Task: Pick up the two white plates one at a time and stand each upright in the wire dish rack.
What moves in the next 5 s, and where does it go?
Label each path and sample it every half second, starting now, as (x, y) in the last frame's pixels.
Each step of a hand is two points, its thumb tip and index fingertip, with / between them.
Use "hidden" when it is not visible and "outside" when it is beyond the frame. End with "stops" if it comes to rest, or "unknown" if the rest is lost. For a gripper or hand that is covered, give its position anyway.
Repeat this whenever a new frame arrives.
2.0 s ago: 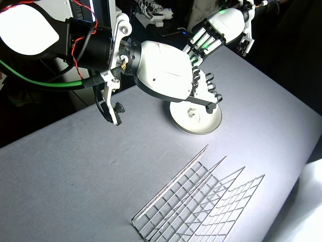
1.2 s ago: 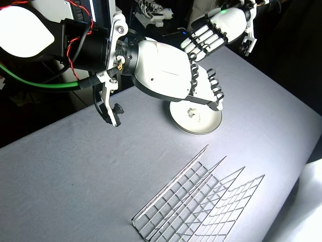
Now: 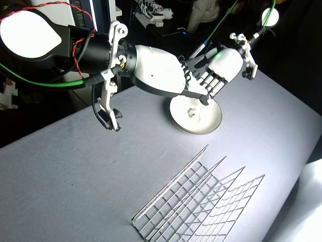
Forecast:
white plate: (196, 112) (196, 112) (196, 112) (196, 112) (192, 114) (189, 116) stops
left robot hand: (156, 76)/(198, 81) (153, 71)/(202, 68) (148, 73)/(195, 76) (146, 76)/(192, 76) (142, 92)/(190, 84) (138, 109)/(187, 92) (138, 122)/(185, 100) (143, 130)/(184, 107) (151, 128)/(186, 109) (158, 127)/(189, 111) (166, 126)/(191, 113)
right robot hand: (187, 66)/(191, 89) (194, 71)/(192, 98) (196, 75)/(194, 100) (196, 76)/(194, 100) (194, 80)/(190, 105) (191, 84)/(186, 109) (190, 86)/(184, 112) stops

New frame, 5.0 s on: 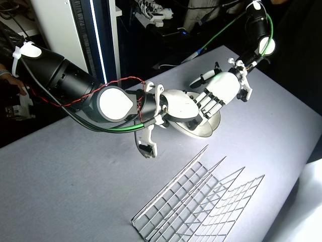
white plate: (187, 117) (187, 115) (186, 114) (185, 111) (193, 105) (202, 99) (211, 100) (216, 113) (218, 134) hidden (203, 201)
left robot hand: (166, 126)/(191, 113) (170, 121)/(189, 111) (170, 119)/(189, 108) (170, 115)/(191, 102) (181, 103)/(201, 94) (192, 92)/(211, 85) (202, 89)/(222, 83) (206, 99)/(230, 94) (209, 119)/(237, 116) (206, 149)/(237, 146) (197, 175)/(227, 177)
right robot hand: (190, 87)/(186, 112) (191, 85)/(189, 109) (210, 70)/(215, 99) (221, 59)/(231, 87) (219, 55)/(228, 85) (218, 50)/(226, 83) (220, 53)/(226, 85) (212, 57)/(217, 90) (200, 67)/(206, 97) (198, 73)/(202, 102) (198, 75)/(201, 105)

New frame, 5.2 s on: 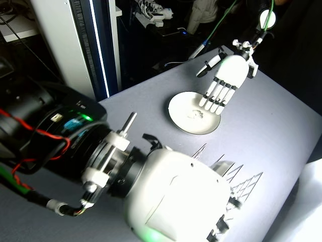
white plate: (203, 201) (192, 206) (187, 207) (188, 205) (196, 207) stops
white plate: (194, 113) (195, 113) (196, 113) (196, 113) (197, 113) (200, 112) (204, 110) stops
wire dish rack: (197, 201) (194, 196) (191, 192) (190, 190) (198, 190) stops
left robot hand: (192, 184)/(221, 189) (182, 188)/(208, 192) (173, 186)/(207, 196) (169, 180)/(219, 202) (177, 155)/(260, 173) (170, 130)/(252, 129) (160, 106)/(229, 84) (165, 116)/(211, 94) (176, 125)/(211, 103) (180, 126)/(210, 107) (184, 124)/(210, 108)
right robot hand: (197, 76)/(201, 106) (197, 77)/(202, 107) (201, 78)/(205, 108) stops

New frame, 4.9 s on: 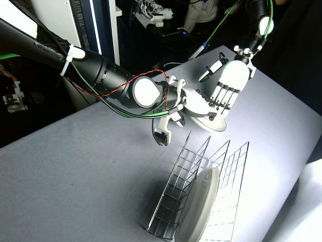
white plate: (204, 110) (204, 110) (204, 109) (203, 107) (199, 100) (203, 90) (211, 90) (214, 95) (208, 108) (200, 121) (195, 136)
left robot hand: (183, 126)/(211, 108) (186, 118)/(208, 106) (189, 113)/(206, 104) (189, 110)/(205, 101) (190, 97)/(206, 90) (194, 82)/(212, 77) (199, 81)/(220, 75) (204, 83)/(225, 79) (199, 92)/(222, 88) (192, 103)/(216, 98) (188, 119)/(212, 115)
right robot hand: (199, 81)/(206, 109) (199, 80)/(207, 109) (202, 79)/(211, 109) (213, 77)/(225, 107) (224, 77)/(241, 107) (230, 79)/(249, 108) (230, 80)/(249, 109) (230, 80)/(247, 110) (230, 80)/(246, 110) (229, 80)/(244, 110) (223, 79)/(237, 109)

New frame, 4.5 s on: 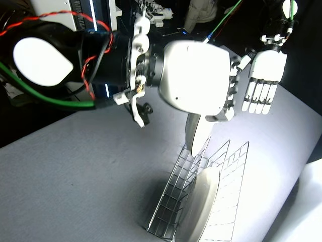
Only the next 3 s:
white plate: (200, 121) (195, 136) (190, 151) (189, 161) (192, 160) (193, 158) (194, 157)
left robot hand: (192, 103)/(216, 98) (188, 119)/(212, 115) (184, 134)/(208, 132) (180, 143)/(213, 139) (177, 132)/(225, 120) (171, 110)/(226, 87) (168, 97)/(226, 67)
right robot hand: (229, 80)/(244, 110) (223, 79)/(237, 109) (217, 79)/(229, 108) (215, 80)/(227, 109) (214, 78)/(225, 108) (206, 70)/(214, 102) (202, 66)/(207, 98)

